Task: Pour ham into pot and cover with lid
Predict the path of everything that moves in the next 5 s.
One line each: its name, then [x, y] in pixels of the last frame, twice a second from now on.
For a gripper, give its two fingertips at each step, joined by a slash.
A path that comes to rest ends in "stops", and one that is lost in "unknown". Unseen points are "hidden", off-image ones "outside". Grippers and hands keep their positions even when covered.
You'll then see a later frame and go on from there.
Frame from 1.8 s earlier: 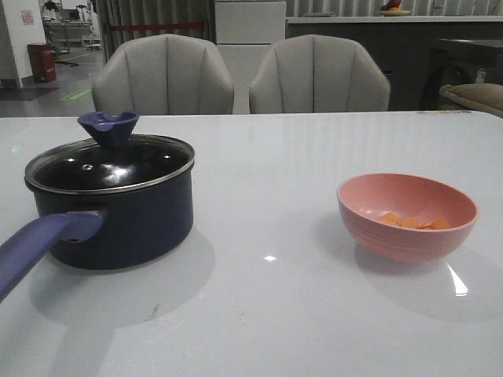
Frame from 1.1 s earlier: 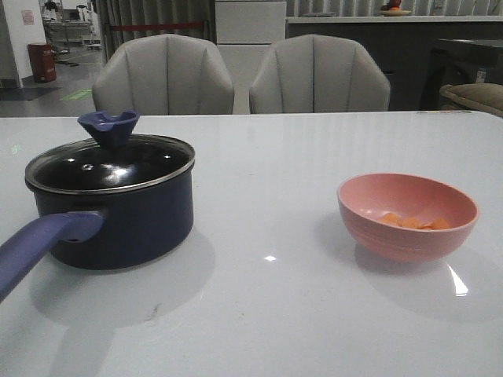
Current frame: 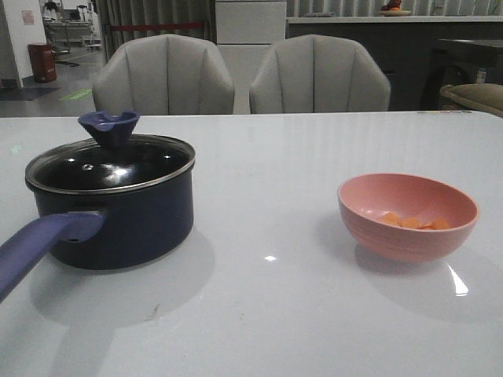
glass lid with blue knob: [110, 158] [110, 158] [110, 158] [110, 158] [110, 158] [110, 158] [110, 158] [110, 158] [107, 153] [80, 134] [13, 102]
robot's left gripper: outside outside outside outside outside [105, 108]/[163, 100] [145, 158]/[201, 152] [151, 177]/[206, 171] [155, 177]/[197, 173] [140, 140]/[183, 138] outside/[34, 126]

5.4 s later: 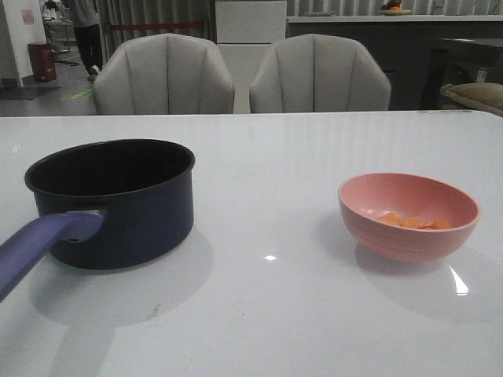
robot's right gripper: outside outside outside outside outside outside outside outside outside [471, 127]/outside [446, 177]/[466, 179]

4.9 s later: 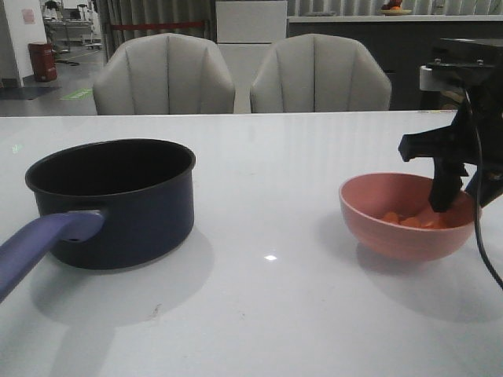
pink bowl: [410, 216] [379, 184] [265, 85] [123, 37] [100, 88] [105, 118] [113, 90] [130, 29] [300, 76] [380, 160] [367, 212]
orange ham slices: [413, 225] [380, 193] [268, 99] [128, 67] [115, 136] [118, 177] hidden hidden hidden hidden hidden
robot's right gripper: [443, 173]/[476, 176] [445, 164]/[462, 166] [304, 25]/[319, 26] outside outside [124, 42]/[129, 24] outside outside [343, 16]/[357, 16] [421, 122]/[435, 123] [401, 165]/[424, 167]

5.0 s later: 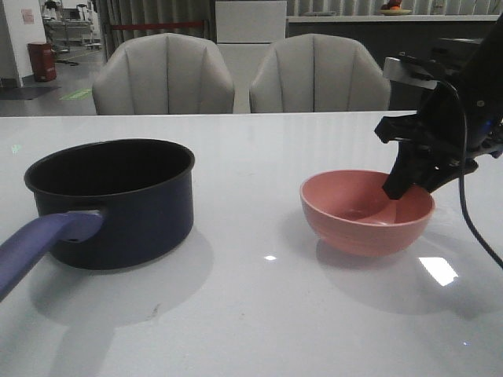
robot's right gripper: [402, 166]/[423, 168] [419, 7]/[448, 11] outside stops

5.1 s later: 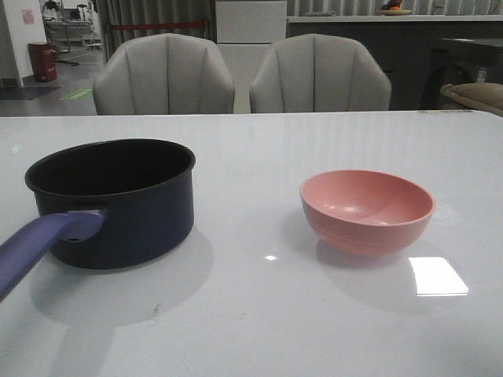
glass lid with blue knob: hidden [2, 119] [90, 94] [102, 146] [110, 149] [111, 152] stops
robot's left gripper: outside outside/[29, 148] [127, 108]/[167, 108] [150, 161]/[188, 166] [157, 168]/[194, 174] [154, 174]/[199, 182] [158, 135]/[206, 140] [67, 40]/[127, 43] outside outside outside

